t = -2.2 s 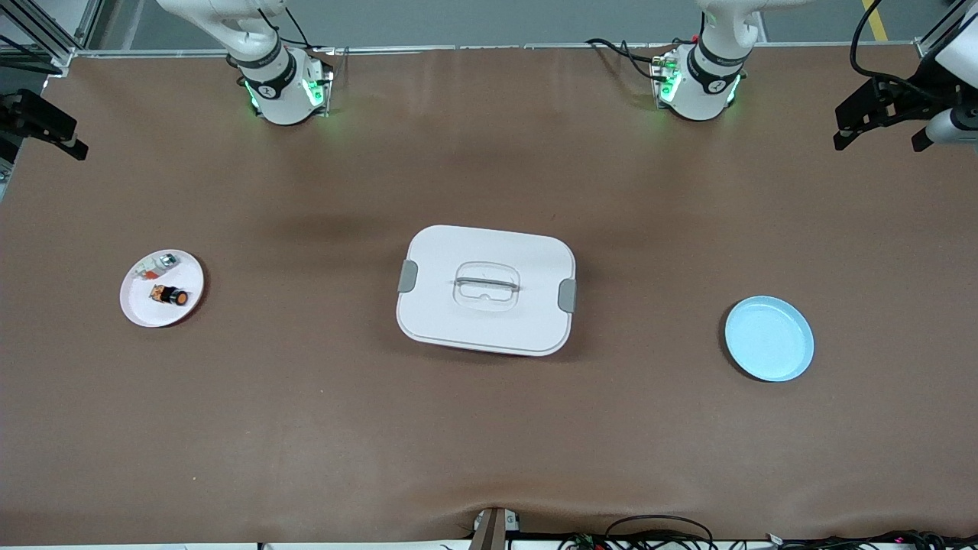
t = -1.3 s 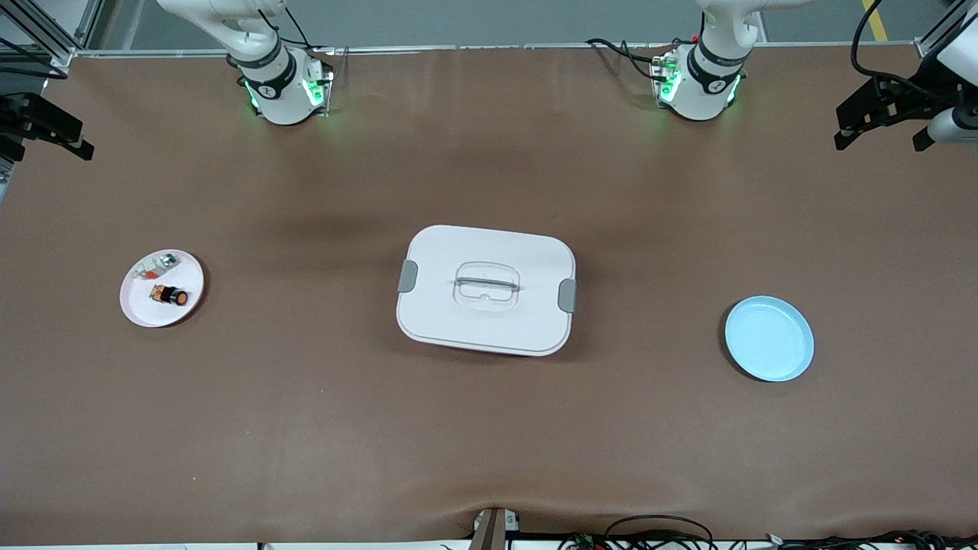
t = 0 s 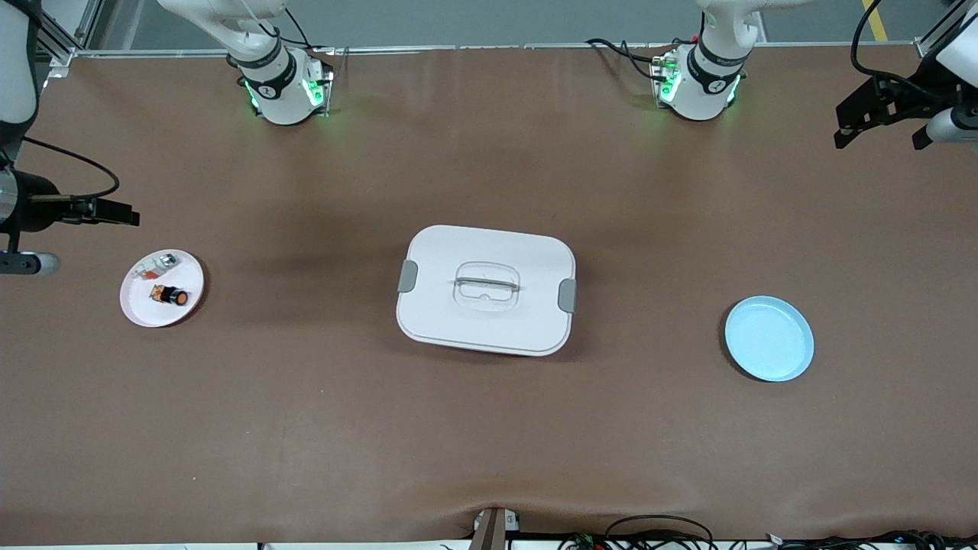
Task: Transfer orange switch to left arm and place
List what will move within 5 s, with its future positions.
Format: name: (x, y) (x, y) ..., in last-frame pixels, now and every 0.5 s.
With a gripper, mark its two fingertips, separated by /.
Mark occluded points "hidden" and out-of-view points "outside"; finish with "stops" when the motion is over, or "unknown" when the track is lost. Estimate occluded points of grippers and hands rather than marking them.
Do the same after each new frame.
robot's right gripper: (82, 217)/(135, 219) (70, 228)/(119, 235) (82, 247)/(127, 253) (89, 264)/(131, 270) (103, 277)/(142, 285) (121, 283)/(157, 291) (130, 291)/(167, 299) (135, 293)/(172, 300) stops

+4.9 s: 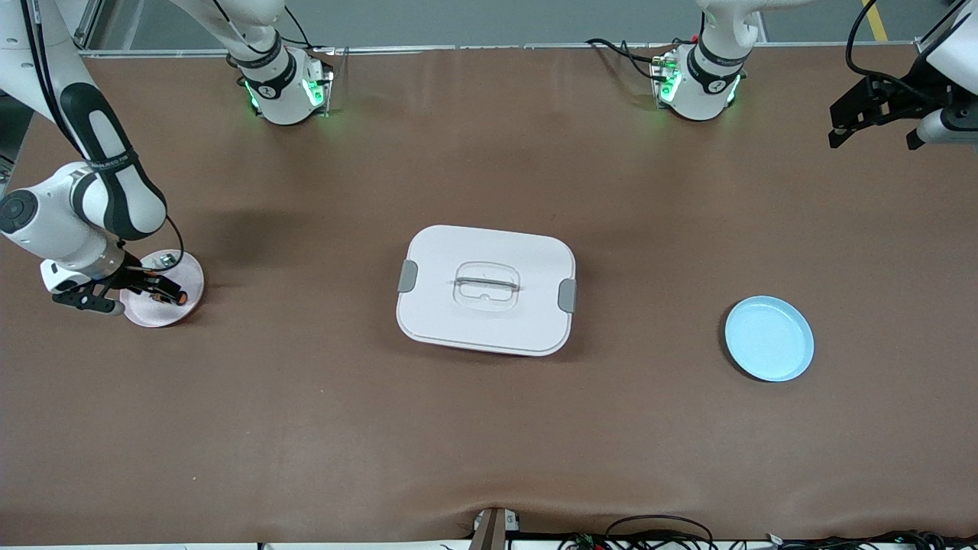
orange and black switch: (170, 295) (170, 295) (170, 295) (170, 294) (174, 288) (167, 290) (160, 275) (249, 248) (351, 224) (430, 212) (478, 235)
robot's left gripper: (834, 143)/(905, 144) (834, 143)/(905, 144) (834, 143)/(905, 144) (834, 143)/(905, 145) (833, 143)/(904, 145) (830, 142)/(901, 145) (800, 143)/(870, 150) (751, 144)/(816, 159) (686, 148)/(741, 172) (624, 155)/(665, 184) (568, 164)/(603, 189)
robot's right gripper: (139, 290)/(175, 297) (144, 287)/(179, 294) (145, 288)/(180, 295) (150, 295)/(177, 300) (160, 285)/(186, 291) (147, 291)/(173, 296) (139, 271)/(167, 278) (232, 239)/(259, 256) (338, 206)/(360, 231) (414, 193)/(432, 223) (469, 216)/(482, 251)

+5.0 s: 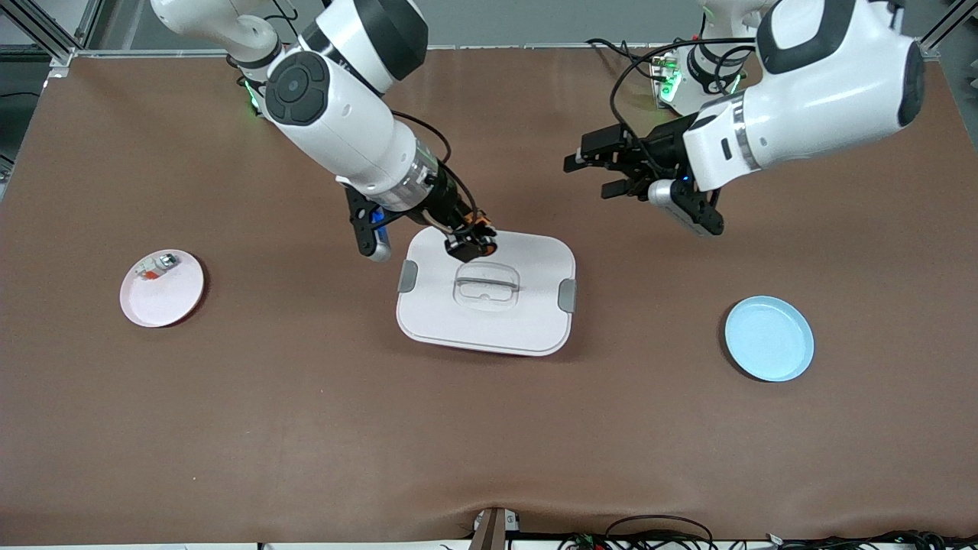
orange and black switch: (478, 235) (507, 229) (522, 224) (528, 220) (546, 224) (577, 234) (611, 245) (688, 255) (765, 266) (781, 285) (788, 305)
robot's left gripper: (567, 164)/(602, 190) (543, 185)/(570, 204) (518, 203)/(542, 220) (519, 214)/(533, 223) (522, 217)/(533, 224) (539, 225)/(553, 234) (596, 234)/(612, 242) (668, 238)/(685, 249) (768, 255)/(781, 271) (792, 284)/(799, 301) (806, 308)/(809, 325)
robot's right gripper: (469, 216)/(482, 251) (503, 215)/(512, 253) (523, 201)/(529, 240) (528, 202)/(533, 241) (528, 203)/(533, 242) (501, 215)/(512, 266) (349, 244)/(382, 284) (197, 266)/(242, 291) (103, 262)/(152, 274) (84, 249)/(137, 257) (76, 251)/(131, 256)

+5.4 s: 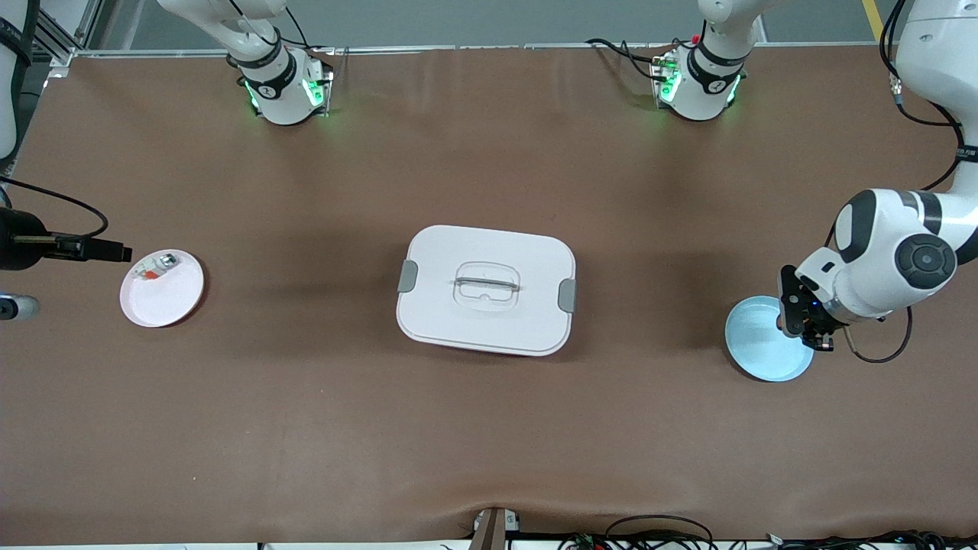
orange and black switch: (795, 322) (783, 328) (781, 331) (778, 335) stops
robot's left gripper: (796, 319)/(798, 334) (780, 325)/(782, 341) (781, 328)/(783, 343) (778, 332)/(781, 346) (778, 324)/(785, 356) (806, 324)/(827, 366) (835, 311)/(873, 354) (841, 284)/(899, 315) (849, 241)/(916, 256) (854, 234)/(925, 246) (826, 200)/(895, 209)
robot's right gripper: (72, 249)/(127, 254) (61, 246)/(118, 252) (47, 231)/(106, 238) (44, 224)/(103, 230) (39, 225)/(99, 231) (23, 216)/(85, 221) (28, 204)/(89, 212) (15, 195)/(78, 200) (22, 190)/(84, 193) (24, 186)/(86, 185) (30, 185)/(92, 184)

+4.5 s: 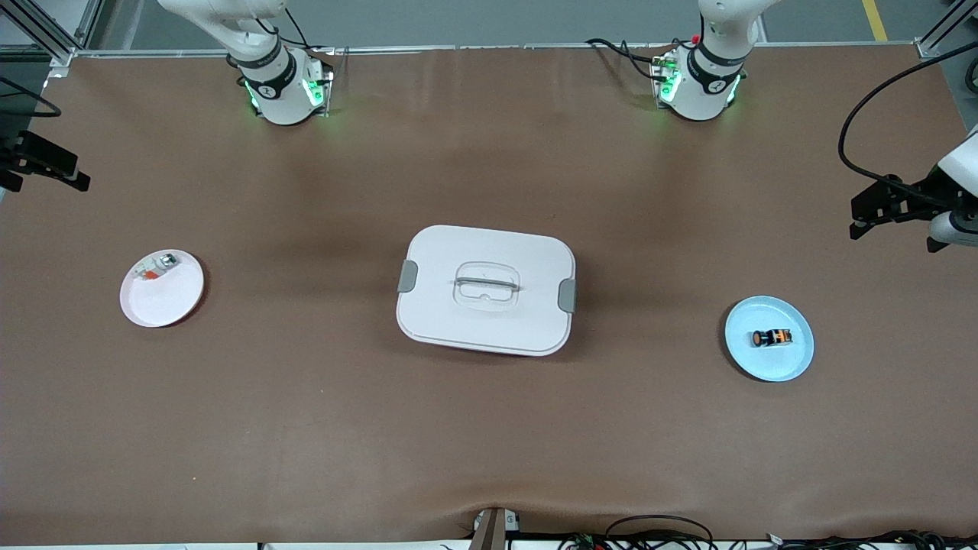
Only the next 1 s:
robot's left gripper: (854, 234)/(925, 246) (826, 200)/(895, 209) (821, 169)/(887, 175)

